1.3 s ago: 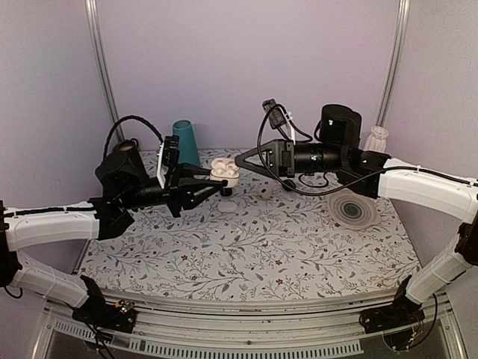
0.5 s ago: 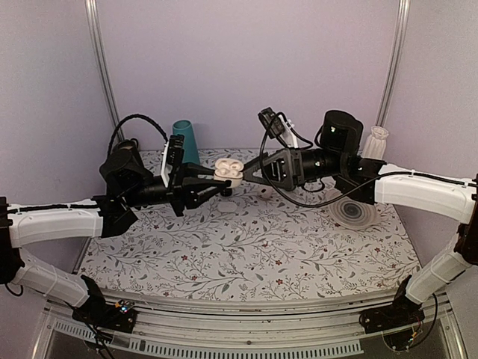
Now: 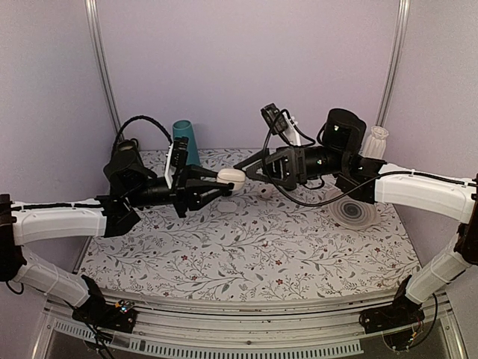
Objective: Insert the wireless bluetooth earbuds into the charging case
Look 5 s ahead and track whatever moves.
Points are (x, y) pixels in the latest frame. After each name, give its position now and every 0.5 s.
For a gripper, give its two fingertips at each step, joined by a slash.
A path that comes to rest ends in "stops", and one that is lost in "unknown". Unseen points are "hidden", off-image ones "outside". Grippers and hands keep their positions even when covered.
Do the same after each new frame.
cream earbud charging case: (231, 179) (223, 175) (215, 170) (205, 166) (189, 167) (192, 184) (195, 188) (196, 192) (196, 193) hidden hidden
robot's left gripper: (228, 179)/(228, 186) (228, 178)/(228, 184) (225, 176)/(226, 182) (201, 169)/(203, 172) (184, 172)/(187, 172) (191, 186)/(194, 185) (198, 186)/(201, 184) (190, 195)/(198, 190) (178, 184)/(191, 179) (202, 187)/(218, 187) (219, 198)/(233, 200)
robot's right gripper: (248, 175)/(235, 172) (248, 175)/(235, 171) (244, 174)/(235, 170) (253, 164)/(250, 159) (267, 158)/(273, 157) (274, 162)/(283, 163) (277, 166)/(287, 167) (277, 167)/(287, 168) (276, 170)/(288, 171) stops

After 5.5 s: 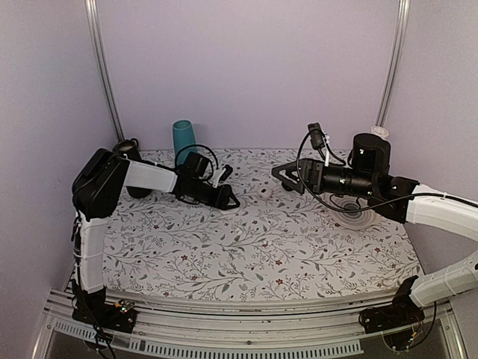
white oblong earbud charging case: (227, 206) (229, 209) (229, 209) (229, 209) (229, 207) (241, 195) (243, 195) (244, 195) (245, 195) (248, 197) (254, 199)
robot's left gripper: (228, 203)/(239, 205) (223, 214)/(234, 216) (225, 211)/(239, 215) (225, 211)/(234, 215) (225, 208)/(232, 213) (239, 192)/(245, 202) (241, 189)/(248, 201) (243, 191)/(250, 202) (244, 191)/(250, 202) (245, 191)/(254, 213) (237, 198)/(236, 215)
robot's right gripper: (273, 171)/(286, 172) (273, 172)/(285, 173) (272, 172)/(284, 174) (271, 175)/(284, 176) (263, 188)/(280, 192) (256, 194)/(271, 198) (253, 192)/(263, 195) (251, 191)/(257, 193) (251, 191)/(254, 192) (253, 192)/(255, 192) (260, 196)/(262, 194)

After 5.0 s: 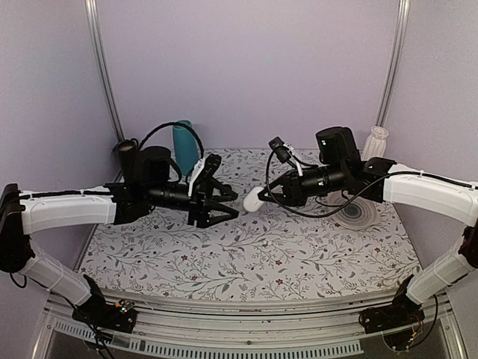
white oblong earbud charging case: (254, 199) (253, 199) (248, 199) (247, 197) (248, 187) (247, 167) (240, 157) (233, 159) (232, 158) (230, 159) (230, 162)
robot's left gripper: (237, 197)/(237, 214) (242, 202)/(240, 212) (243, 196)/(242, 202) (242, 186)/(240, 189) (233, 165)/(231, 170) (217, 164)/(216, 171) (222, 163)/(219, 172) (225, 166)/(224, 174) stops
robot's right gripper: (260, 196)/(262, 194) (259, 197)/(261, 194) (254, 198)/(255, 194) (256, 199)/(256, 195) (254, 187)/(256, 184) (258, 165)/(259, 163) (248, 160)/(249, 158) (243, 161)/(243, 159) (242, 160)/(243, 158) (242, 161)/(242, 158) (240, 165)/(241, 162)

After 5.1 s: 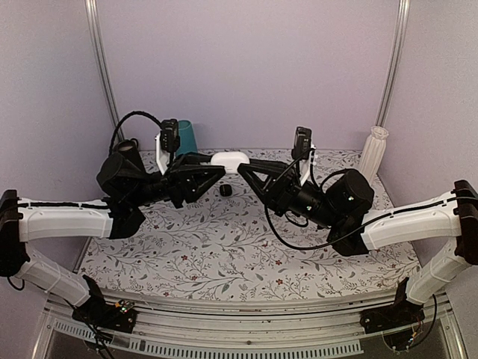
white oblong earbud charging case: (230, 162) (232, 162) (234, 165) (235, 173) (236, 179) (238, 185) (238, 189) (238, 190) (239, 189) (238, 181) (238, 176)
robot's left gripper: (227, 163)/(225, 172) (229, 162)/(226, 171) (230, 165)/(229, 169) (229, 170)/(227, 176) (231, 179)/(229, 185) (234, 187)/(231, 194) (235, 191)/(233, 197) (236, 189)/(233, 195) (235, 188)/(233, 193) (235, 186)/(231, 196) (232, 170)/(229, 180)
robot's right gripper: (241, 165)/(242, 162) (242, 164)/(244, 161) (243, 166)/(245, 161) (246, 185)/(251, 172) (241, 192)/(249, 179) (247, 186)/(255, 175) (247, 177)/(252, 170) (242, 189)/(249, 175) (242, 198)/(243, 194) (241, 189)/(243, 185) (241, 186)/(242, 181)

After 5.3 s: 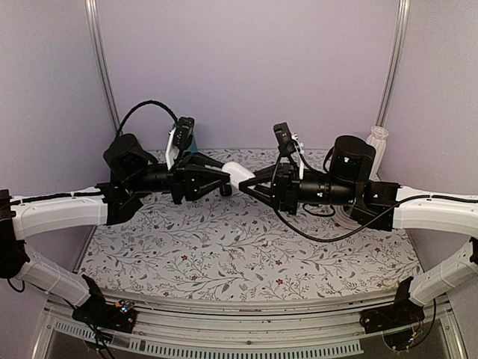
white oblong earbud charging case: (238, 176) (239, 176) (239, 179) (239, 180) (239, 180) (240, 181) (240, 181) (240, 181) (239, 183) (238, 185) (235, 188)
robot's left gripper: (232, 170)/(229, 177) (231, 173)/(230, 177) (231, 181)/(229, 186) (231, 178)/(229, 183) (231, 179)/(230, 183) (231, 179)/(230, 184) (235, 180)/(232, 190) (238, 182)/(235, 190) (238, 184)/(236, 189) (237, 186)/(234, 192) (233, 193)/(231, 198)
robot's right gripper: (241, 185)/(242, 181) (243, 183)/(249, 174) (249, 175)/(257, 167) (244, 179)/(248, 174) (245, 180)/(249, 174) (249, 176)/(250, 174) (249, 179)/(250, 177) (247, 175)/(249, 172) (247, 175)/(249, 173) (243, 178)/(251, 166) (242, 175)/(253, 163)

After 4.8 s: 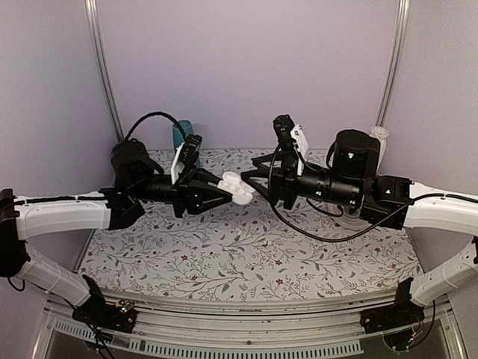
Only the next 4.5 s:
white oblong earbud charging case: (236, 188) (233, 187) (221, 186) (211, 179) (205, 176) stops
robot's left gripper: (234, 191)/(231, 197) (231, 187)/(230, 193) (218, 188)/(218, 193) (206, 180)/(207, 184) (202, 178)/(203, 182) (201, 178)/(202, 182) stops
robot's right gripper: (242, 175)/(253, 162) (245, 172)/(257, 162) (263, 184)/(278, 179) (258, 216)/(273, 215) (267, 231)/(275, 231) (270, 238)/(277, 238) (268, 240)/(275, 240) (266, 243)/(273, 243) (265, 242)/(272, 242) (268, 231)/(274, 231)

